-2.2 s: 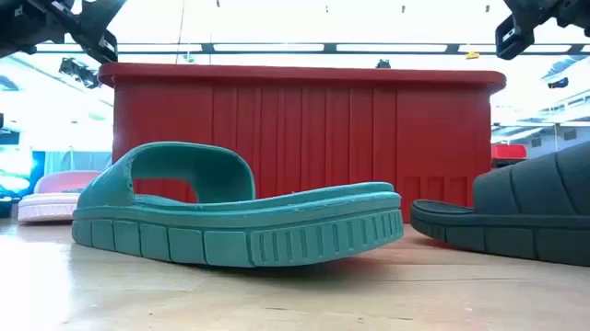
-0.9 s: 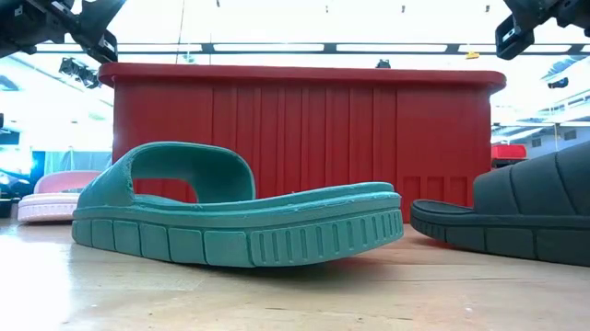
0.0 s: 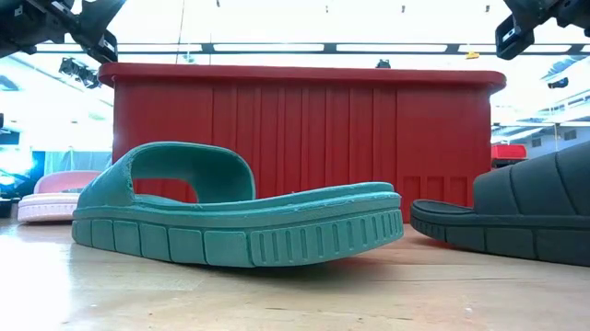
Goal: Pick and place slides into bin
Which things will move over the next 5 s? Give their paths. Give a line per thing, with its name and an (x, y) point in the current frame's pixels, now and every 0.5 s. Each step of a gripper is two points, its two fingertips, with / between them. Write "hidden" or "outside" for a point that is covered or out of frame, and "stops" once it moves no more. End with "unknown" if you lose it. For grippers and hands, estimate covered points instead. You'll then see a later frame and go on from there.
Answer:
robot's left gripper: outside outside outside (143, 11)/outside (142, 7)/outside outside outside outside outside outside outside

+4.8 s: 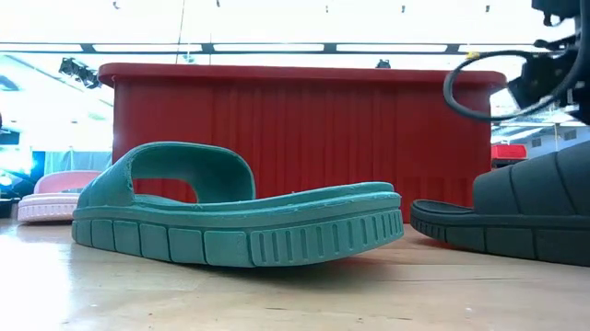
robot's right gripper: outside outside outside (583, 53)/(583, 53) outside/(577, 146) (572, 203)/(559, 190) (565, 220)/(563, 216) (575, 161)/(575, 162) outside outside (373, 60)/(373, 60)

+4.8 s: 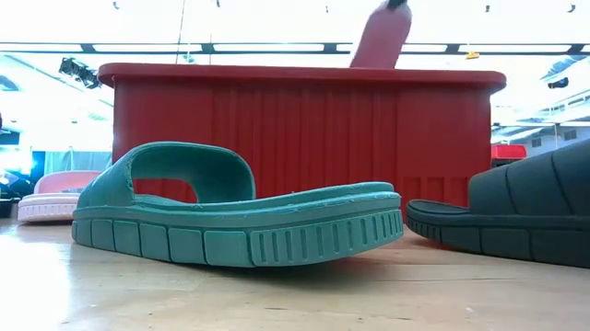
pink slide: (66, 198) (66, 198) (66, 198) (66, 198) (66, 198) (66, 198) (66, 198) (66, 198) (69, 199) (73, 186) (112, 112)
robot's left gripper: outside outside outside outside outside outside (8, 150)/(9, 159) (29, 199)/(28, 212) (46, 207)/(45, 217) (38, 183)/(37, 183) (103, 11)/(102, 10)
robot's right gripper: (389, 13)/(389, 14) (371, 120)/(371, 120) (380, 176)/(379, 174) (394, 168)/(397, 162) (393, 32)/(401, 42) (402, 6)/(408, 18) (384, 37)/(392, 45) (380, 44)/(389, 52) stops

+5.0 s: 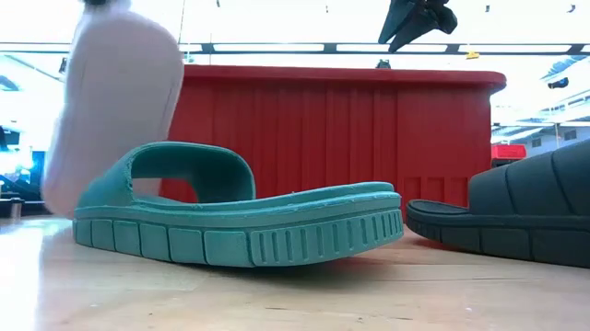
pink slide: (112, 112) (235, 20) (292, 36) hidden hidden hidden hidden hidden hidden hidden hidden
robot's left gripper: (103, 11)/(102, 10) outside outside (310, 110)/(310, 111) (339, 138)/(339, 139) (336, 137)/(333, 143) (339, 120)/(338, 126) (285, 64)/(287, 61) outside outside outside
robot's right gripper: (380, 44)/(389, 51) (381, 40)/(389, 49) (387, 18)/(394, 30) (383, 19)/(395, 32) (399, 34)/(411, 43) (400, 35)/(413, 45) (400, 35)/(412, 44) outside/(440, 8) outside outside outside

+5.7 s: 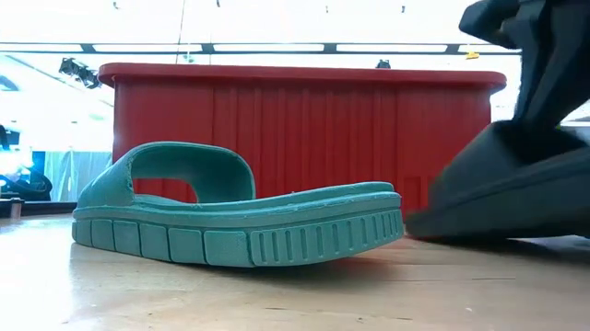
robot's right gripper: (533, 129)/(529, 129) outside outside (297, 76)/(297, 76) (306, 149)/(306, 149) (309, 166)/(312, 164) (306, 169)/(316, 164) (307, 103)/(318, 106) (351, 25)/(356, 41) outside outside

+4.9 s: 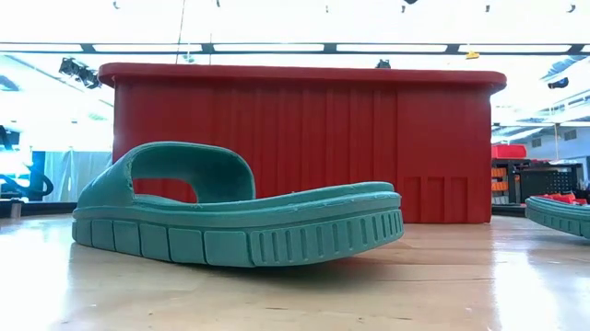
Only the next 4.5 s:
black slide: hidden (11, 214) (7, 215) (3, 214) (36, 177) (123, 90) (210, 4) (240, 35) (258, 53) hidden
robot's left gripper: outside outside outside outside outside outside outside outside (232, 67)/(232, 67) (235, 138)/(235, 138)

